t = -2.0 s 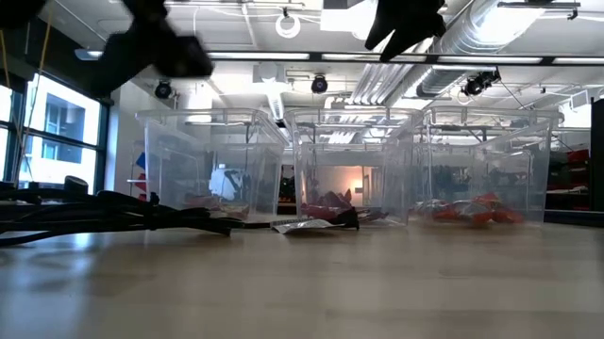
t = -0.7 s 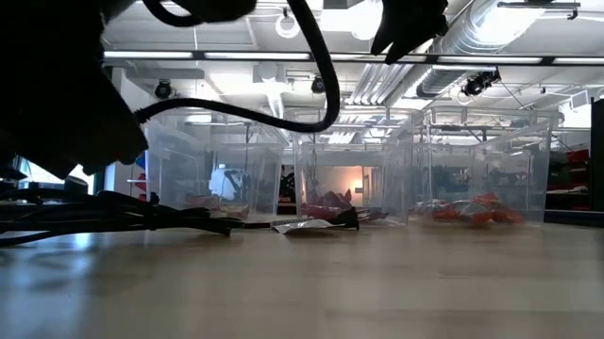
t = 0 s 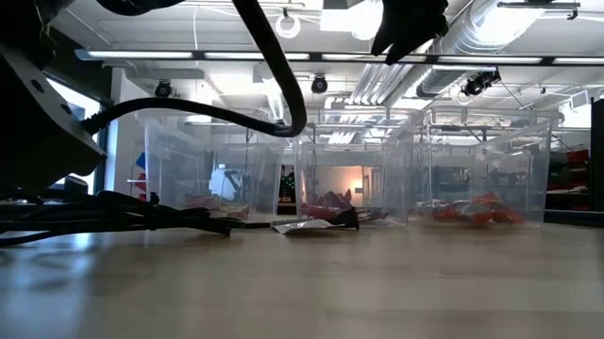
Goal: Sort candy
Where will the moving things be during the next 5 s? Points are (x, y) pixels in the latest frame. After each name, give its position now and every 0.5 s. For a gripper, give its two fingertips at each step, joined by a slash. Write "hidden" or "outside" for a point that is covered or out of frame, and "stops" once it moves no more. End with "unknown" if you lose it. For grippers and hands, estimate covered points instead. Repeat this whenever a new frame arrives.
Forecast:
red candy packet: hidden (147, 110) (278, 29) (349, 46) (348, 74) (357, 156) (374, 207) (379, 210) stops
clear plastic bin: (212, 166) (212, 166) (212, 166) (212, 166) (212, 166) (212, 166) (212, 166) (212, 166) (209, 165) (202, 165) (195, 164)
robot's left gripper: outside outside (300, 27)/(300, 27) (371, 17)/(371, 17) (360, 58)/(360, 58) (339, 79)/(343, 69) (281, 3)/outside (221, 41)/(214, 17) (202, 84)/(199, 68) (201, 77)/(198, 61) (201, 77)/(198, 62)
robot's right gripper: (375, 57)/(387, 65) (381, 59)/(392, 66) (409, 23)/(419, 34) (436, 2)/(447, 17) (445, 11)/(455, 23) (442, 12)/(455, 23) (429, 22)/(447, 34) (427, 29)/(446, 44) (447, 32)/(467, 46) (466, 20)/(477, 31) (463, 44)/(463, 45)

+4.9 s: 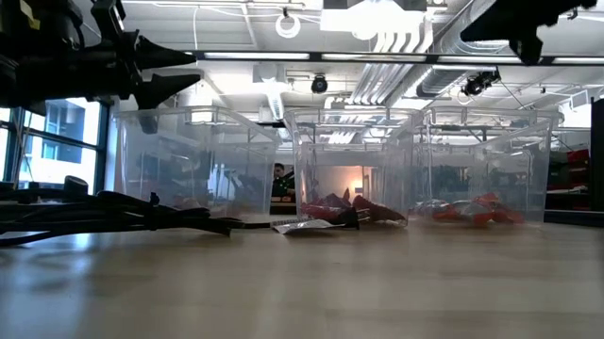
robot's left gripper: (201, 77)/(198, 62) (201, 78)/(197, 62) (193, 64)/(189, 48) (162, 20)/(154, 2) (142, 5)/outside (159, 95)/(155, 80) stops
robot's right gripper: (460, 38)/(460, 39) (495, 65)/(495, 65) (482, 86)/(482, 86) stops

